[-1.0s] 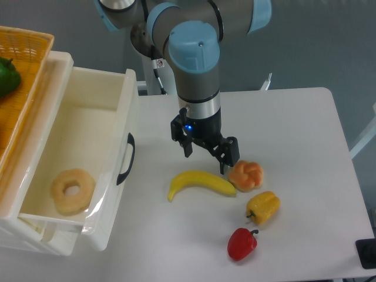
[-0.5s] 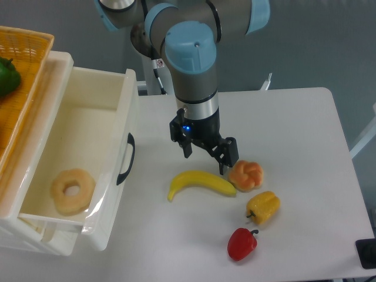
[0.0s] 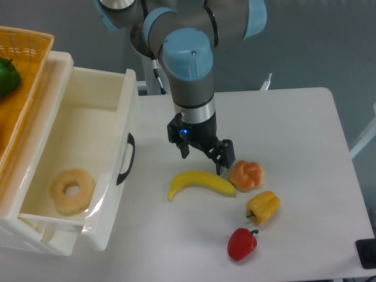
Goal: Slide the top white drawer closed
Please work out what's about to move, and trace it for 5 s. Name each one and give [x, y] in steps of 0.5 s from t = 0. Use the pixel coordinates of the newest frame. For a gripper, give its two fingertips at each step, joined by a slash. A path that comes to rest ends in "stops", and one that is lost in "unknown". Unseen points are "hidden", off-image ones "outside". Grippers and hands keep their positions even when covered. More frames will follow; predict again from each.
gripper: [219, 172]/[186, 156] [217, 172]/[184, 158] [210, 173]/[175, 165] [208, 176]/[173, 171] [205, 182]/[171, 176] [190, 187]/[156, 180] [184, 186]/[151, 180] [182, 185]/[149, 179] [179, 186]/[146, 179] [178, 186]/[145, 178] [176, 186]/[142, 178]

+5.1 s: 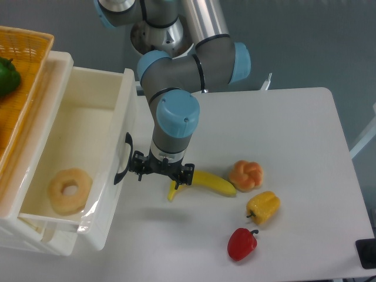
white drawer with black handle: [81, 155] [77, 154] [71, 154] [63, 152] [59, 151] [56, 150] stops
tan ring doughnut: [70, 191] [65, 190] [54, 188] [39, 185] hidden hidden hidden hidden hidden hidden hidden
gripper: [175, 186]/[141, 178] [170, 185]/[136, 177] [159, 184]/[125, 174] [143, 184]/[110, 173] [132, 185]/[100, 172] [128, 185]/[96, 172] [128, 185]/[95, 172] [128, 185]/[96, 171] [128, 184]/[95, 171] [134, 187]/[101, 174] [182, 189]/[148, 177]

